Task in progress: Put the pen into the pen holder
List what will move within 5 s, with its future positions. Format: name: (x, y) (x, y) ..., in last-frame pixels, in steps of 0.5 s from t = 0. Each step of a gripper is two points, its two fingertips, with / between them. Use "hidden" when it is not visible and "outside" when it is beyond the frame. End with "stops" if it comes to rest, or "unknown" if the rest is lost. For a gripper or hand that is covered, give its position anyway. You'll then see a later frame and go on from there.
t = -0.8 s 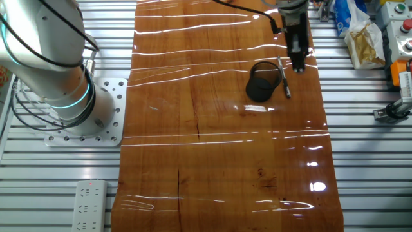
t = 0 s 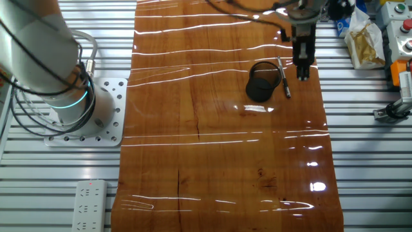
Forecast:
gripper: (304, 53)/(303, 82) (303, 54)/(303, 78) (301, 54)/(303, 79) (299, 54)/(304, 79) (295, 55)/(307, 77) (293, 60)/(307, 75) (290, 63)/(308, 73) (288, 66)/(308, 72) (286, 72)/(306, 77) (286, 76)/(306, 80) (289, 75)/(309, 79)

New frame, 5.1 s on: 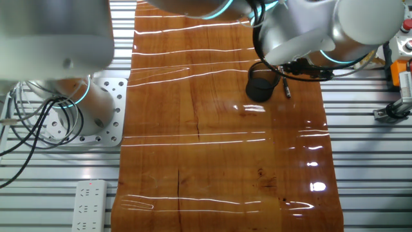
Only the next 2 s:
gripper: (289, 75)/(308, 78) (291, 67)/(310, 74) (294, 60)/(308, 74) (298, 57)/(306, 74) (299, 58)/(302, 75)

